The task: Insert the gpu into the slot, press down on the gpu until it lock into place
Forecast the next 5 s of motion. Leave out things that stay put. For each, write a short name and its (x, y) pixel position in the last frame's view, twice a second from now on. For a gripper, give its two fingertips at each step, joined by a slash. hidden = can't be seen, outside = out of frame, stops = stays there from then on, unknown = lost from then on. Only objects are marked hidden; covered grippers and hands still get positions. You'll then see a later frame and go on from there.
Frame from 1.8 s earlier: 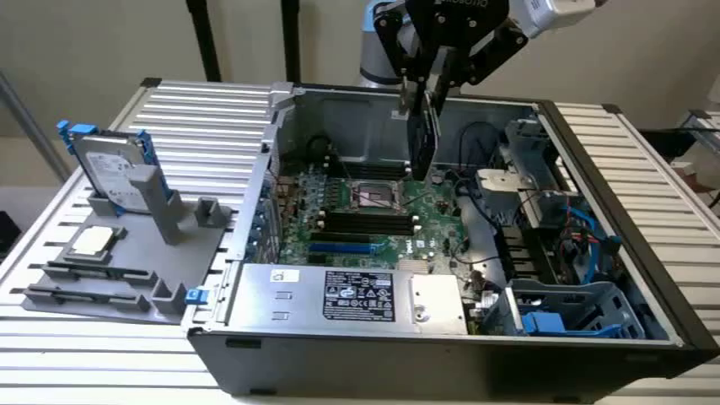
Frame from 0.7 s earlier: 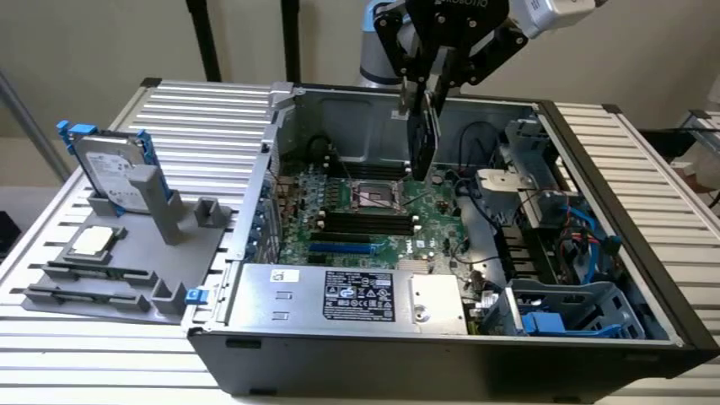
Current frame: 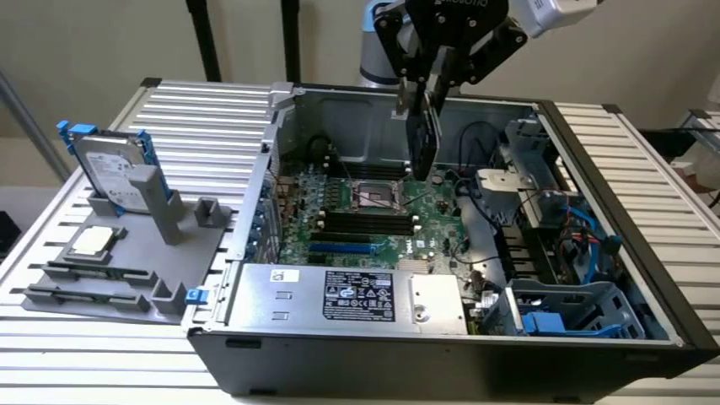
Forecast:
graphics card: (420, 130) (419, 130) (418, 130) (417, 128) (415, 126) (414, 125) (413, 124) (411, 122) stops

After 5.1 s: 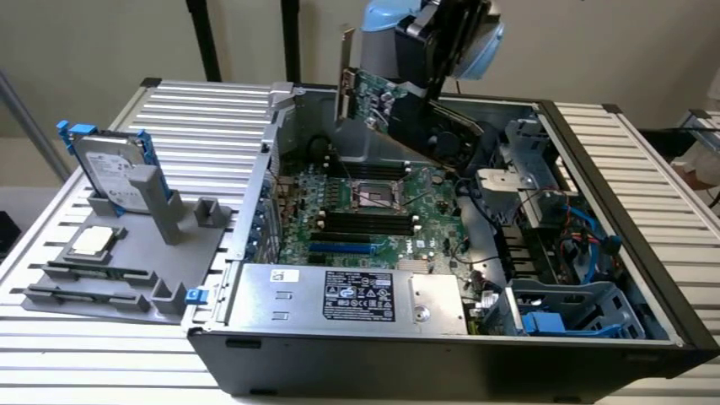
graphics card: (408, 118) (408, 118) (407, 118) (406, 118) (406, 117) (406, 117) (405, 113) (402, 112) (395, 117) (387, 122) (380, 126)
gripper: (421, 105)/(413, 111) (420, 104)/(414, 111) (420, 103)/(415, 110) (420, 102)/(417, 110) (420, 102)/(418, 110) (420, 101)/(419, 109) (419, 98)/(419, 107) (418, 92)/(418, 102) (417, 95)/(418, 104) (413, 103)/(414, 112) (399, 110)/(400, 120)

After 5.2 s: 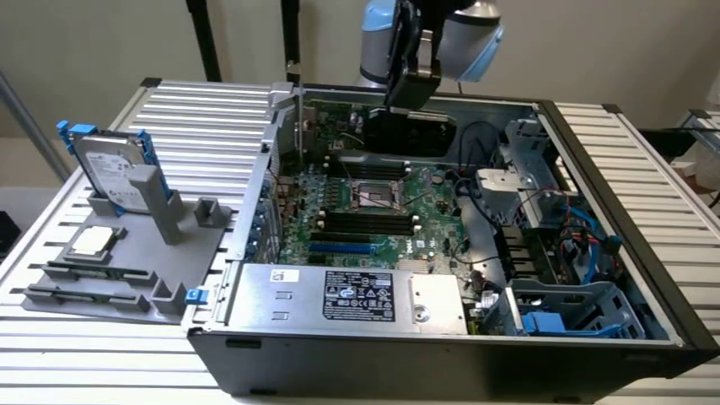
graphics card: (377, 128) (373, 137) (369, 146) (365, 155) (363, 162) (362, 170) (361, 177) (360, 184) (360, 190) (360, 196) (359, 201)
gripper: (391, 113)/(392, 123) (383, 120)/(384, 130) (379, 129)/(380, 139) (377, 138)/(377, 148) (376, 146)/(376, 156) (375, 155)/(375, 165) (374, 162)/(374, 173) (374, 170)/(374, 181) (373, 177)/(373, 188) (372, 183)/(372, 193) (371, 188)/(370, 199)

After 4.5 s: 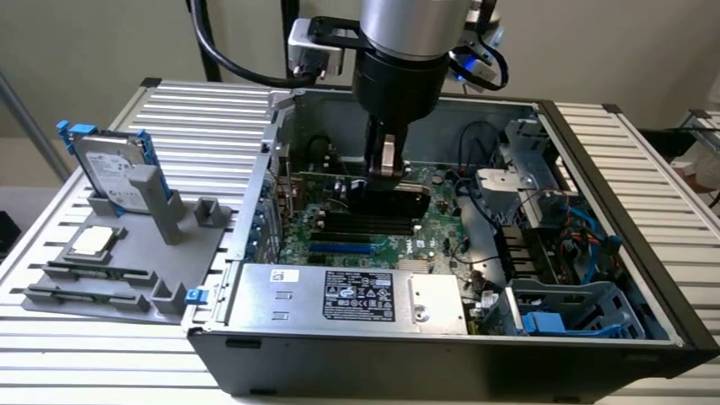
graphics card: (360, 196) (359, 201) (358, 205) (357, 210) (356, 215) (354, 217) (353, 219) stops
gripper: (372, 183)/(372, 193) (371, 188)/(370, 199) (369, 193)/(369, 204) (368, 198)/(368, 209) (368, 202)/(368, 212) (366, 205)/(366, 215) (364, 207)/(364, 218) stops

